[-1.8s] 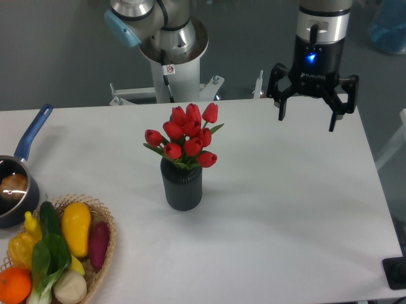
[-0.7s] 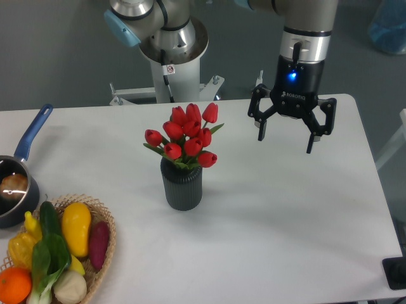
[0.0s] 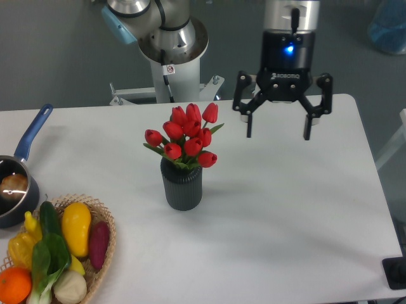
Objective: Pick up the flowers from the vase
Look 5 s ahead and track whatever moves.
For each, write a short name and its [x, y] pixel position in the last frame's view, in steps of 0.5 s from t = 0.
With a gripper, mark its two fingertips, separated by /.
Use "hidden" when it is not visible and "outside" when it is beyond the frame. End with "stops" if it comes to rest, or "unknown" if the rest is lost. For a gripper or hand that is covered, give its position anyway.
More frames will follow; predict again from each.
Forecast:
gripper: [305, 137]/[252, 135] [258, 162]/[206, 162] [227, 173]/[178, 179] [218, 166]/[174, 174] [207, 161]/[162, 171] [187, 125]/[138, 125] [199, 118]/[154, 101] [245, 117]/[207, 95] [277, 145]/[242, 120] [287, 164]/[254, 138] [273, 199]/[244, 171]

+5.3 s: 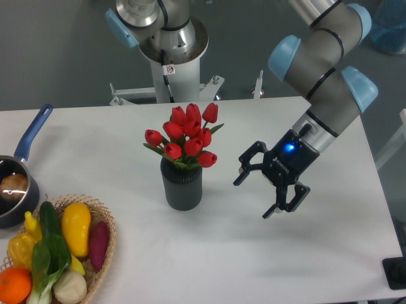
red tulip bouquet: [183, 137] [183, 137] [183, 137] [183, 137] [183, 137] [183, 136] [181, 135] [180, 133] [173, 131] [169, 129] [174, 129]
gripper: [263, 216]/[236, 186] [264, 215]/[232, 185] [268, 211]/[235, 183] [263, 200]/[235, 172] [235, 193]/[217, 162] [217, 189]/[204, 156] [211, 182]/[199, 148] [202, 181]/[192, 147] [192, 177]/[183, 142] [188, 173]/[180, 139] [192, 175]/[184, 140]

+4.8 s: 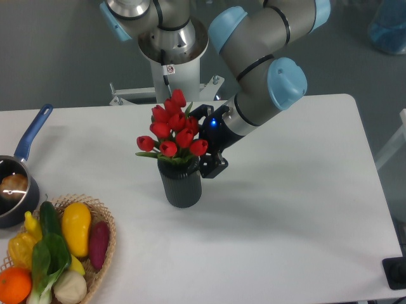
red tulip bouquet: [172, 129] [180, 131] [178, 130] [177, 129] [178, 129] [180, 131] [179, 132] [177, 132] [175, 132] [174, 130] [174, 129]
gripper: [192, 172]/[184, 138] [199, 181]/[189, 146] [200, 183]/[189, 149] [197, 182]/[185, 147] [197, 175]/[186, 141] [192, 174]/[181, 140] [186, 175]/[176, 141] [186, 172]/[175, 138] [180, 168]/[172, 142] [180, 165]/[171, 138] [181, 157]/[173, 136]

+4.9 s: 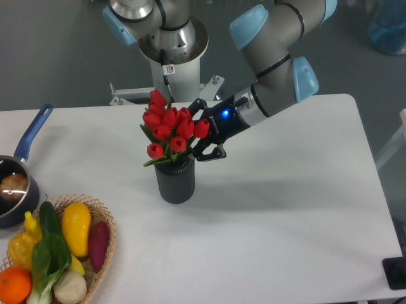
red tulip bouquet: [174, 129] [173, 129] [168, 129] [166, 128] [160, 130] [156, 134] stops
gripper: [181, 158]/[173, 136] [180, 156]/[172, 135] [179, 153]/[170, 131] [176, 149]/[169, 133] [175, 147]/[167, 130] [172, 143]/[165, 129] [183, 151]/[167, 118] [188, 151]/[172, 117] [182, 151]/[166, 117] [181, 152]/[166, 118] [179, 160]/[165, 127]

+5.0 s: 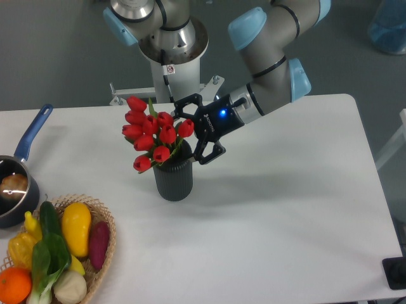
red tulip bouquet: [157, 134] [157, 134] [161, 138] [163, 141] [163, 137] [161, 132] [160, 126] [159, 120] [159, 112] [169, 99] [184, 86]
dark grey ribbed vase: [173, 169] [173, 169] [173, 167] [173, 165] [173, 163] [173, 161] [173, 158] [173, 156] [173, 156] [173, 155] [170, 153]
gripper: [179, 160]/[165, 127] [177, 161]/[164, 131] [171, 153]/[166, 142] [170, 148]/[169, 146] [171, 147]/[170, 144] [170, 142]/[169, 139] [168, 131]/[167, 128] [167, 126]/[165, 124] [165, 119]/[163, 116] [179, 104]/[177, 101] [190, 93]/[188, 90]

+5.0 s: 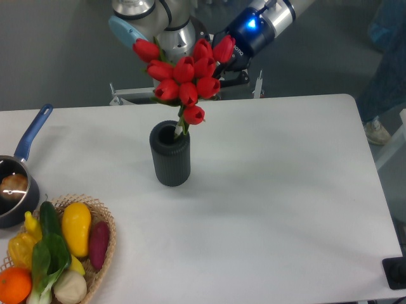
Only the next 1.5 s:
red tulip bouquet: [184, 86] [184, 75] [237, 75] [275, 89]
gripper: [190, 93]/[188, 90] [187, 83]/[184, 81] [238, 82]/[236, 81] [280, 100]/[278, 99]

